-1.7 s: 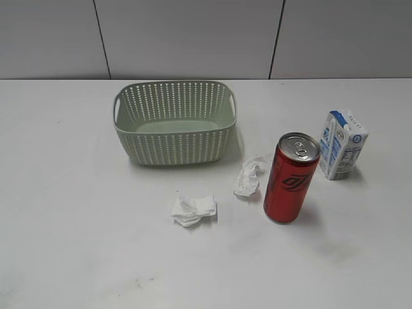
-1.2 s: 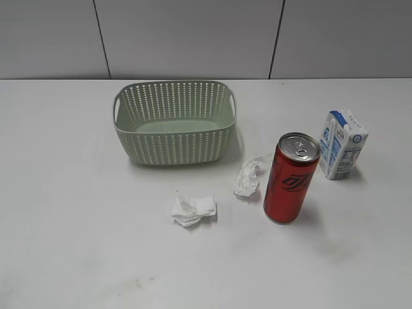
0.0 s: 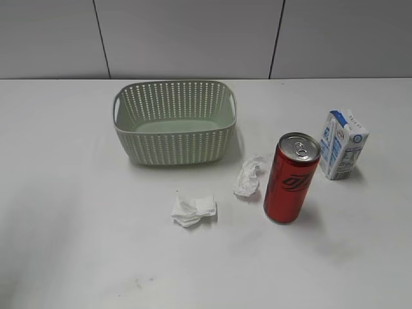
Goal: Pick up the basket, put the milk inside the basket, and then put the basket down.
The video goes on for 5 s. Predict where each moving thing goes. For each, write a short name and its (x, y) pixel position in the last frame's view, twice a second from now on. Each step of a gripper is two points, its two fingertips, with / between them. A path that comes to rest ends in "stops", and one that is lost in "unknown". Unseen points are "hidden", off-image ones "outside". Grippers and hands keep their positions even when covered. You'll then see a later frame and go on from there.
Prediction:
green plastic basket: (175, 124) (175, 124) (175, 124) (175, 124) (175, 124) (177, 124) (169, 124) (147, 121) (138, 142) (149, 199) (158, 236)
robot's left gripper: outside (31, 29)/(67, 32) (78, 82)/(110, 83) (100, 108)/(130, 109) (112, 124)/(136, 124) (126, 131)/(127, 131) (123, 113)/(123, 113) (101, 107)/(102, 107) (55, 152)/(55, 152) (74, 226)/(74, 226) (94, 242)/(94, 242)

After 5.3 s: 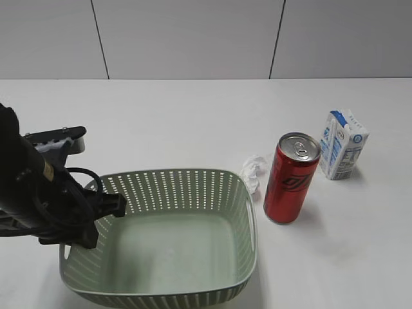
robot's left gripper: (93, 242)/(94, 242) (92, 242)/(93, 242) (91, 244)/(91, 244) stops
robot's right gripper: outside outside (389, 101)/outside (360, 121)/(378, 121) (368, 121)/(369, 121) outside outside outside outside stops

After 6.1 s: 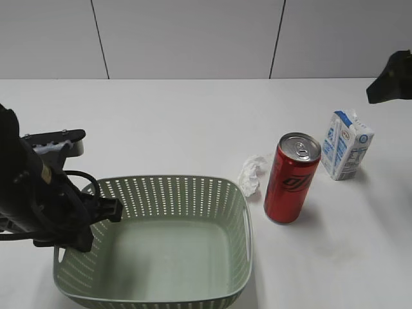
green plastic basket: (155, 245) (155, 245) (155, 245) (155, 245) (153, 248) (152, 255) (164, 259) (166, 258) (167, 257) (166, 259) (164, 262)
blue and white milk carton: (346, 145) (346, 145) (347, 144) (350, 141) (384, 135) (411, 161) (394, 198) (318, 206) (242, 213) (213, 226) (205, 240)
robot's left gripper: (88, 245)/(88, 245) (87, 246)/(88, 246) (87, 246)/(88, 246) (88, 246)/(88, 246) (86, 248)/(86, 248) (82, 252)/(82, 252) (98, 256)/(98, 256) (99, 256)/(99, 256) (99, 255)/(99, 255) (100, 254)/(101, 254) (96, 257)/(96, 257)
robot's right gripper: (377, 99)/outside (339, 119)/(373, 114) (328, 146)/(360, 142) (336, 145)/(352, 144) (373, 122)/(391, 119) outside outside (302, 169)/(322, 154) (205, 203)/(224, 184) (189, 233)/(207, 216) (188, 240)/(220, 206)

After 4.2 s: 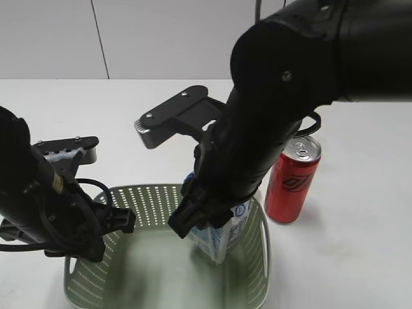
green plastic basket: (168, 257) (166, 260) (163, 263) (162, 265) (163, 266) (163, 266) (163, 266) (163, 266) (163, 259) (157, 186) (169, 139)
blue and white milk carton: (218, 216) (210, 230) (203, 245) (199, 253) (199, 254) (199, 254) (200, 254) (200, 254) (199, 247) (188, 174) (194, 129)
robot's left gripper: (100, 255)/(100, 255) (100, 254)/(101, 254) (94, 257)/(95, 257) (91, 265)/(91, 265) (91, 265)/(92, 265) (92, 266)/(92, 266) (92, 267)/(92, 267) (91, 266)/(92, 266) (91, 264)/(92, 264) (78, 187)/(78, 187) (110, 140)/(111, 140)
robot's right gripper: (199, 215)/(217, 198) (187, 238)/(207, 219) (188, 216)/(223, 182) (302, 107)/(342, 88) outside outside outside outside outside stops

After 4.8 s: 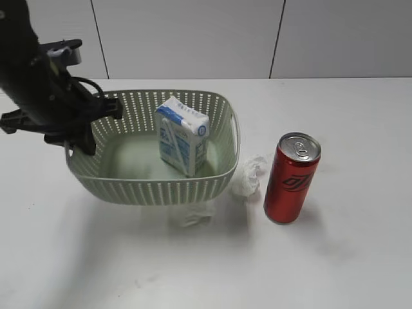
green plastic basket: (154, 147) (173, 137) (181, 134) (184, 133) stops
blue and white milk carton: (182, 136) (197, 127) (202, 122) stops
robot's left gripper: (90, 151)/(90, 151) (124, 130)/(125, 129) (128, 126)/(137, 125) (112, 110)/(145, 106) (27, 66)/(65, 63) outside/(8, 42) outside outside outside stops

